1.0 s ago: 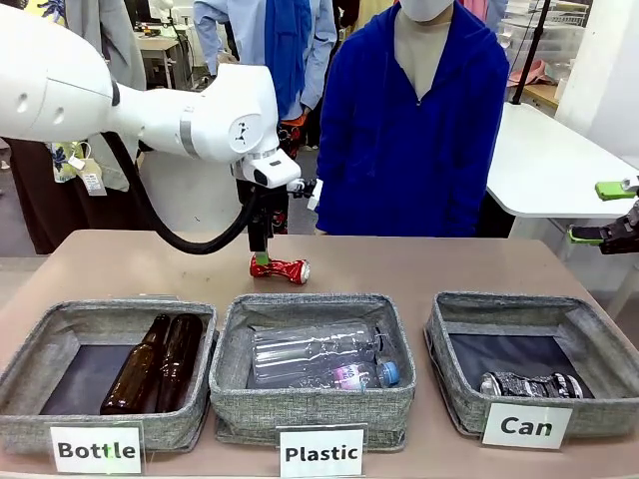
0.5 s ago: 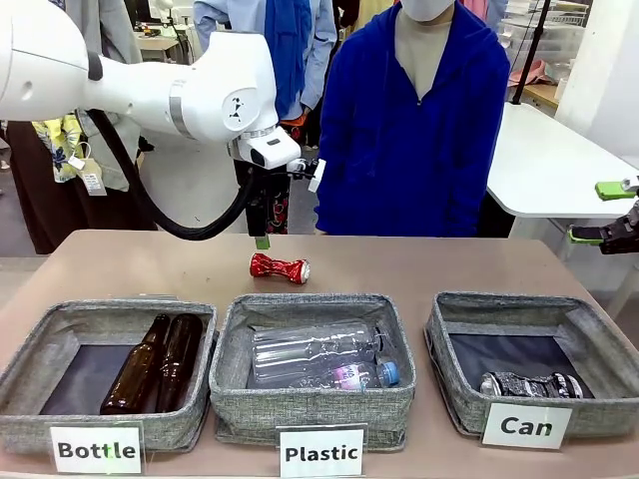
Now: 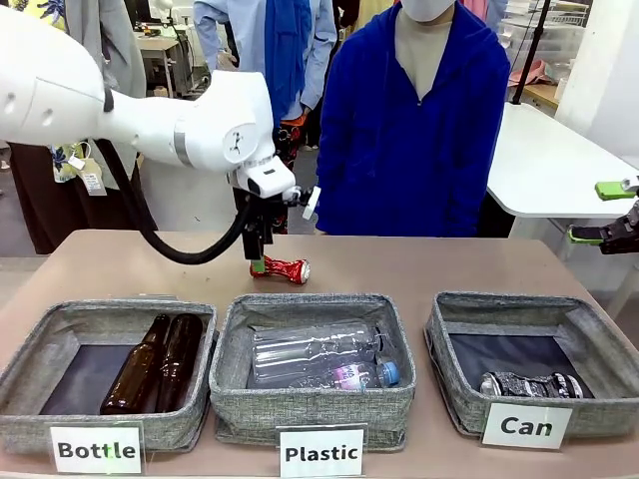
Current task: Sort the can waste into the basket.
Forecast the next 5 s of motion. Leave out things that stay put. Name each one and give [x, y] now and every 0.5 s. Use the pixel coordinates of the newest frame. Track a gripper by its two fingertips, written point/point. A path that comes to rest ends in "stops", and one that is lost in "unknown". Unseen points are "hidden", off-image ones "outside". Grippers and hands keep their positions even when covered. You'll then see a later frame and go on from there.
crushed red can: [280, 268] [280, 268] [280, 268] [280, 268] [277, 273] [277, 274] [279, 271] [277, 251] [264, 223] [251, 238] [266, 258]
robot's left gripper: [259, 272]/[269, 247] [262, 293]/[272, 268] [265, 296]/[276, 271] [271, 288]/[281, 263] [274, 286]/[281, 260] [271, 289]/[277, 265] [271, 287]/[275, 270] [273, 275]/[274, 269] [263, 243]/[263, 243] [235, 287]/[235, 287] [245, 286]/[245, 286]

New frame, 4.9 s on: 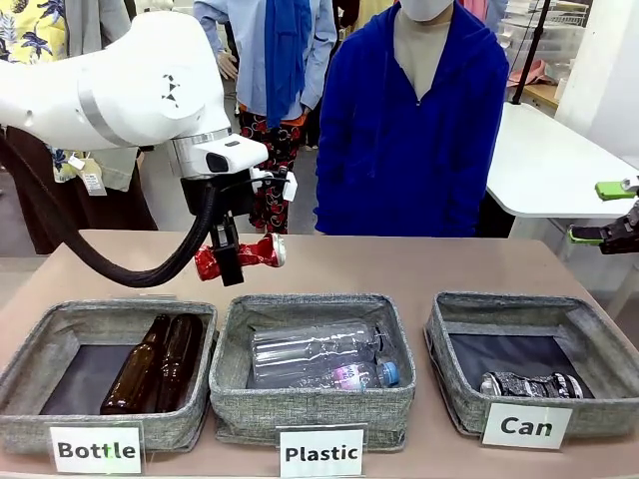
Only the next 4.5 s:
crushed red can: [241, 257] [367, 258] [489, 268] [493, 299] [497, 330] [501, 361] stops
robot's left gripper: [239, 288]/[239, 288] [358, 284]/[358, 284] [482, 288]/[482, 288] [505, 316]/[505, 300] [503, 318]/[505, 293] [501, 314]/[503, 280] [455, 283]/[451, 250] [316, 252]/[313, 231] [165, 220]/[181, 237] [101, 217]/[122, 244]
robot's right gripper: [571, 234]/[596, 190] outside outside outside outside outside outside [563, 263]/[575, 235] [475, 247]/[490, 196] [466, 256]/[469, 207]

